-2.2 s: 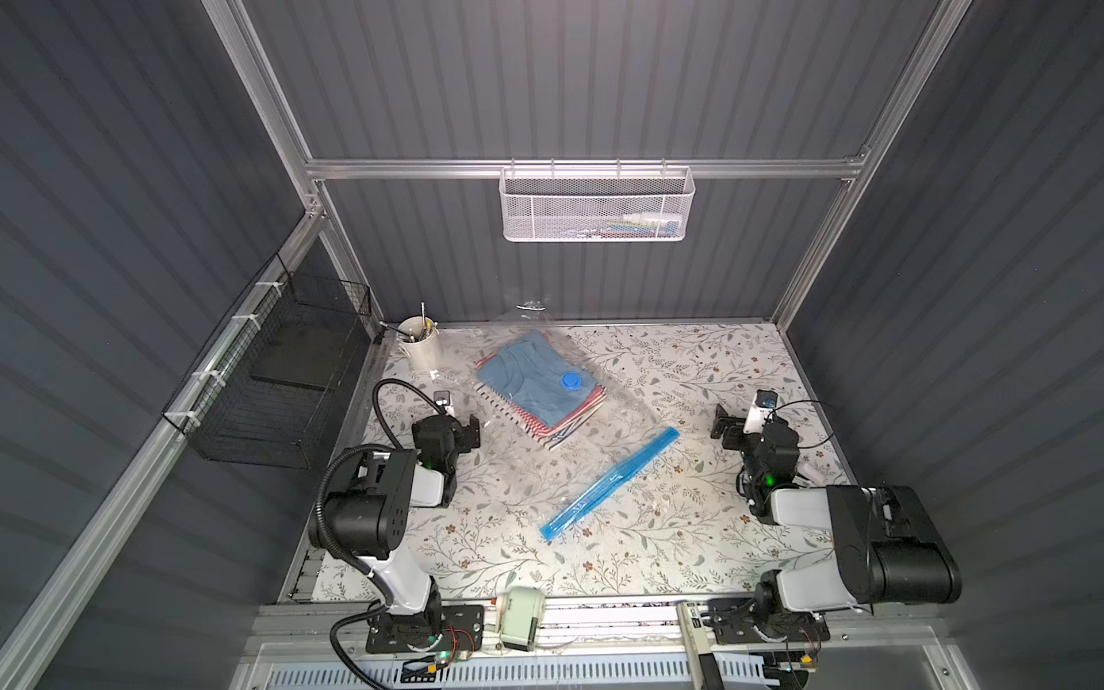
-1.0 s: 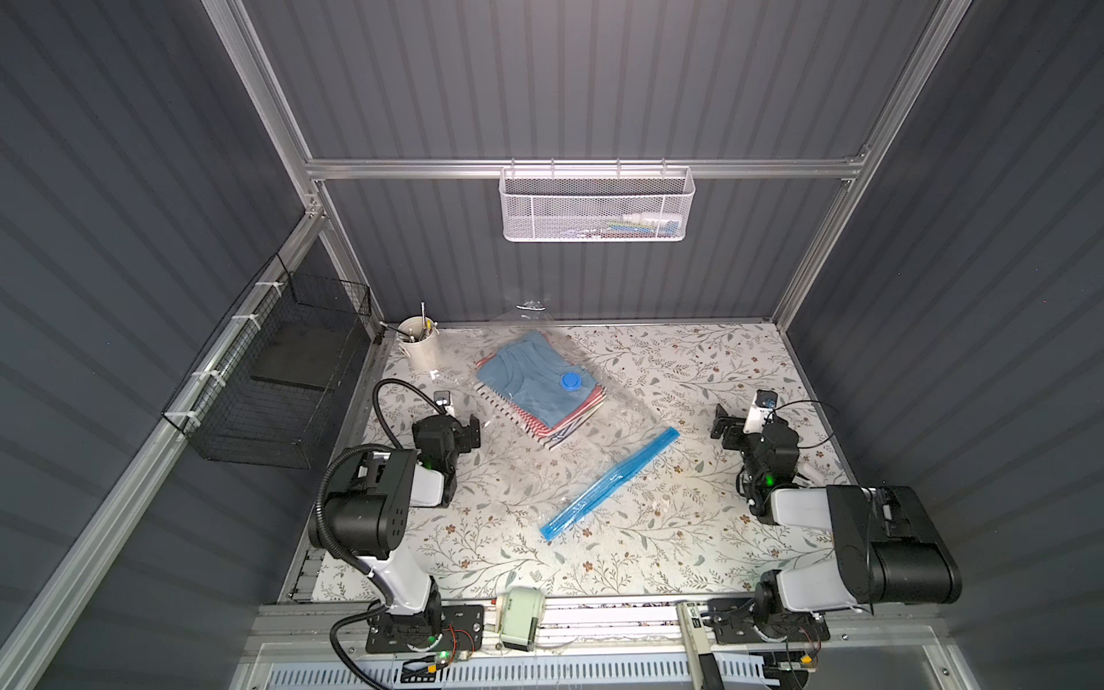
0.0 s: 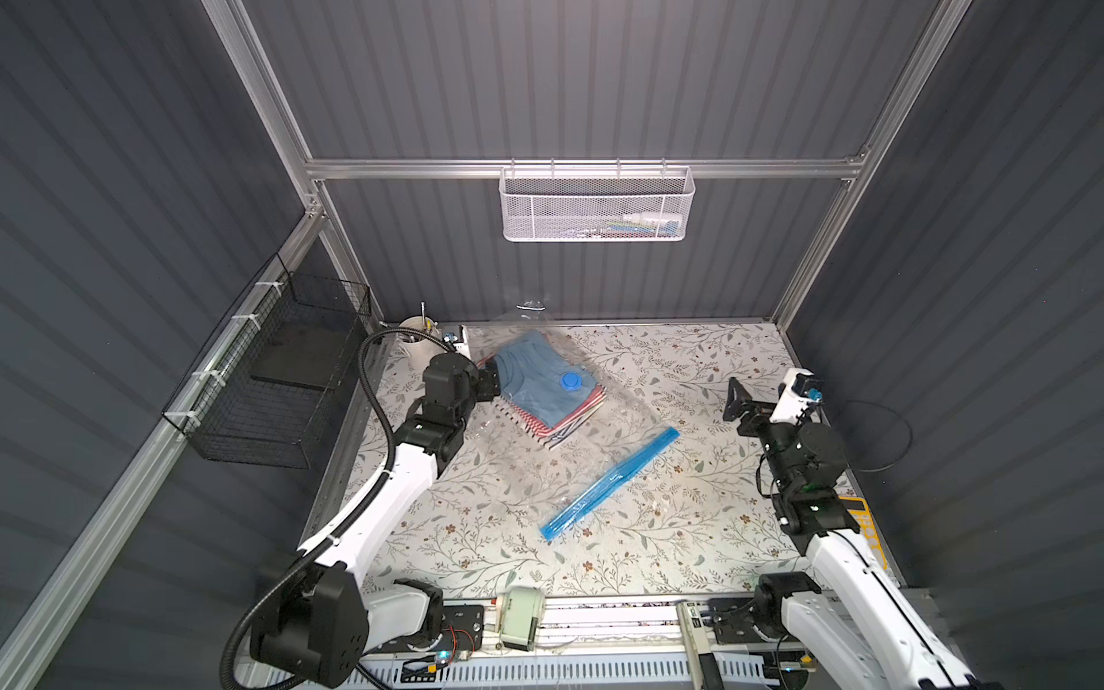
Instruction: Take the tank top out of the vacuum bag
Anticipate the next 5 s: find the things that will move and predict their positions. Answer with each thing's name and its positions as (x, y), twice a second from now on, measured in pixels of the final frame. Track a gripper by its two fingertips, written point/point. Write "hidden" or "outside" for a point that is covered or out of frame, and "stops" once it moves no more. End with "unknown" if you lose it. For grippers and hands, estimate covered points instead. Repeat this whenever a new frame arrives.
clear vacuum bag with blue zipper: (561, 424) (561, 424) (561, 424) (561, 424) (561, 424) (562, 414) (562, 404) stops
robot's left gripper: (460, 365)/(496, 363) (556, 454)/(588, 472) (594, 472)/(618, 494) (599, 473)/(619, 498) (597, 464)/(610, 480) (605, 447)/(605, 447) (616, 395)/(616, 396) (618, 389)/(619, 390) (619, 400)/(620, 401) stops
robot's right gripper: (732, 380)/(777, 386) (686, 455)/(720, 466) (681, 470)/(706, 487) (676, 471)/(699, 488) (676, 471)/(698, 487) (669, 476)/(691, 491) (636, 464)/(658, 472) (609, 445)/(631, 453) (599, 447)/(618, 457) (586, 457)/(604, 465) (580, 444)/(595, 450)

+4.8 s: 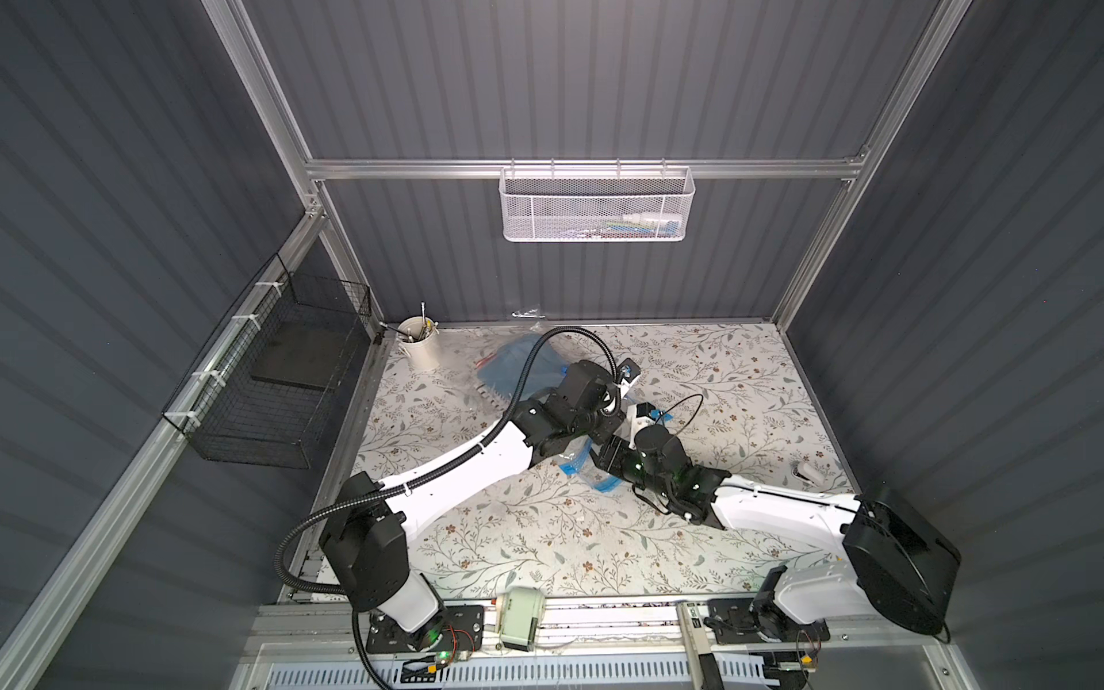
robot's left gripper: (613, 403)/(614, 403) (608, 397)/(608, 397) (608, 395)/(608, 395) (603, 387)/(604, 387) (598, 387)/(599, 388) stops
robot's right gripper: (586, 443)/(601, 450) (575, 451)/(589, 458) (569, 430)/(579, 440) (558, 419)/(565, 429) (562, 413)/(568, 422) (563, 411)/(569, 419) (561, 407)/(567, 416) stops

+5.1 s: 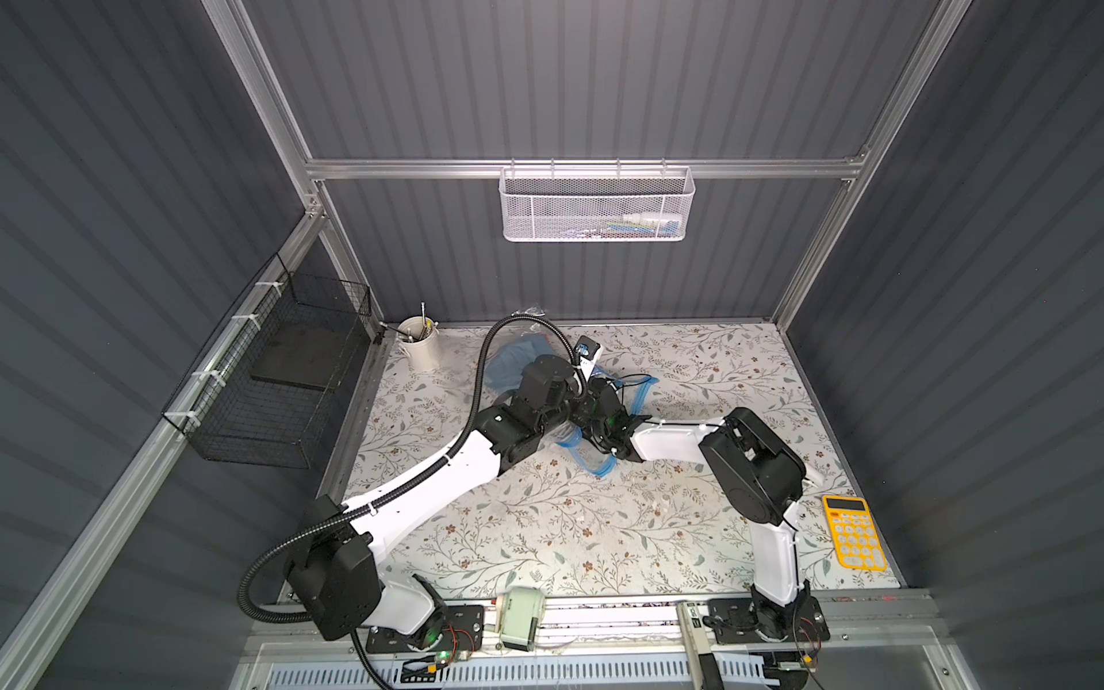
blue tank top: (530, 369) (530, 369) (530, 369) (530, 369) (539, 381) (553, 398) (562, 410) (566, 414) (568, 415) (568, 414) (578, 423)
robot's right gripper: (558, 398)/(565, 407) (555, 402)/(562, 411) (550, 397)/(556, 407) (550, 398)/(550, 399) (559, 402)/(560, 403) (567, 410)/(568, 410) (569, 423)/(575, 432) (563, 429)/(575, 448) (564, 426)/(571, 438) (572, 422)/(572, 422) (584, 419)/(585, 420)

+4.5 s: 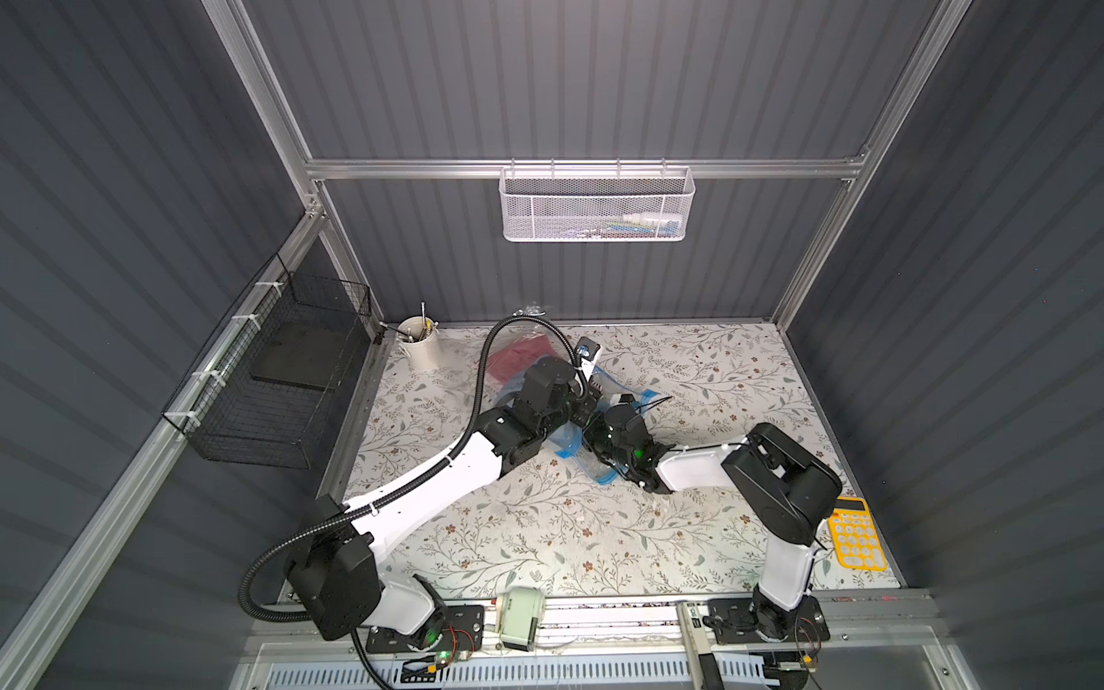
blue tank top: (568, 414) (578, 423) (588, 433) (609, 440) (630, 443) (662, 442) (687, 437) (700, 418) (717, 395) (721, 375) (724, 354)
robot's right gripper: (572, 422)/(572, 422) (584, 419)/(585, 420) (603, 418)/(604, 419) (629, 419)/(629, 420) (649, 413)/(650, 414) (682, 409)/(682, 409) (712, 401)/(713, 402) (732, 384)/(733, 385) (743, 360)/(743, 361) (750, 340)/(750, 341) (748, 321)/(748, 322)

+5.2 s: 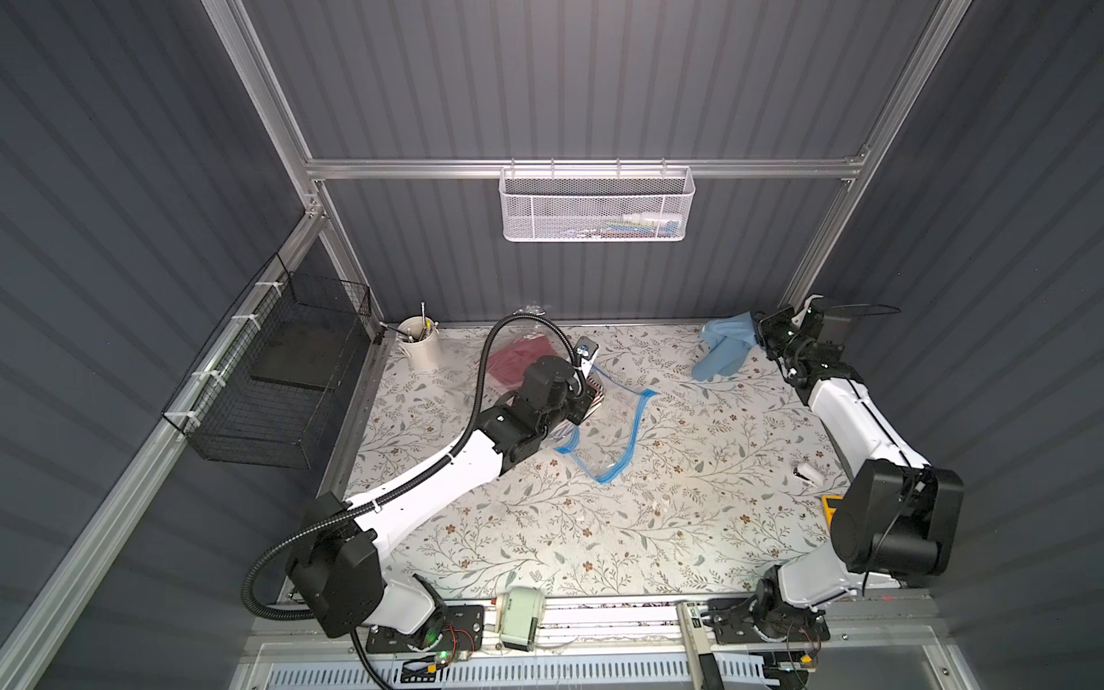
blue tank top: (726, 345) (728, 332) (730, 324) (723, 359) (723, 373) (724, 379) (725, 386) stops
robot's right gripper: (753, 312)/(753, 313) (752, 301)/(752, 302) (751, 292)/(751, 293) (739, 345)/(739, 346) (735, 381)/(736, 382) (730, 405)/(731, 407) (736, 402)/(742, 421) (744, 398)/(760, 416) (708, 391)/(729, 395) (707, 391)/(728, 393) (693, 394)/(716, 394)

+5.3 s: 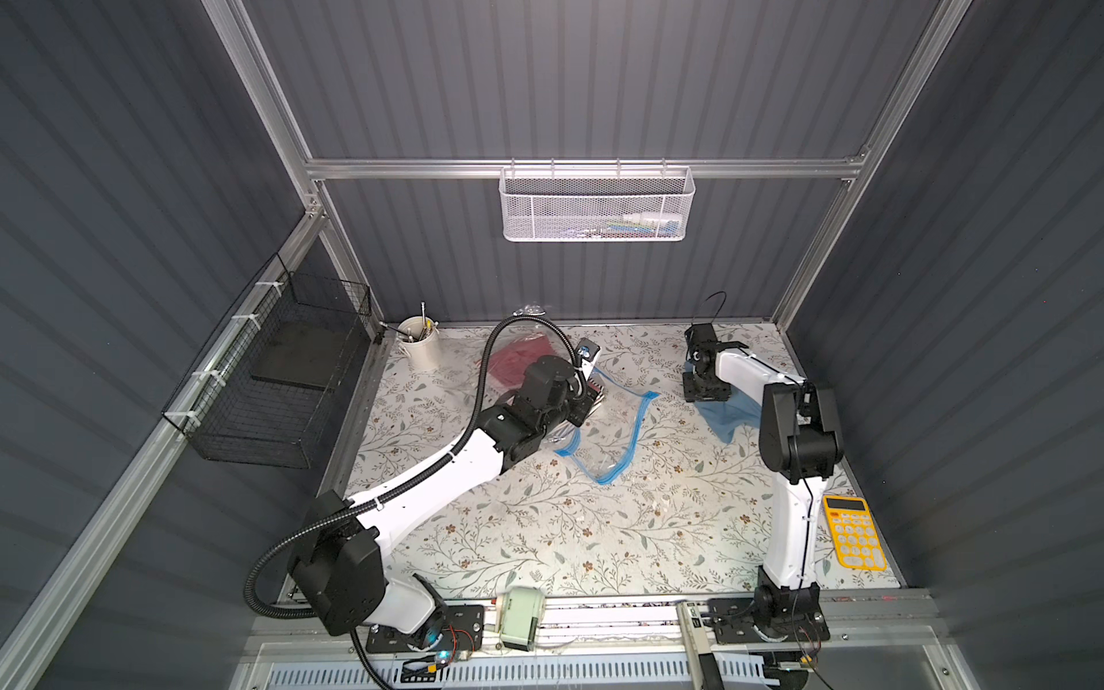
blue tank top: (728, 393) (727, 393) (726, 392) (709, 389) (701, 388) (698, 388) (698, 388) (700, 388) (697, 386) (690, 379) (683, 371)
robot's right gripper: (693, 398)/(712, 397) (701, 396)/(705, 396) (700, 391)/(701, 391) (691, 372)/(692, 373) (670, 365)/(695, 371) (657, 354)/(678, 352) (654, 356)/(671, 351) (664, 363)/(664, 363) (672, 340)/(672, 340) (648, 356)/(680, 354) (665, 407)/(697, 415)

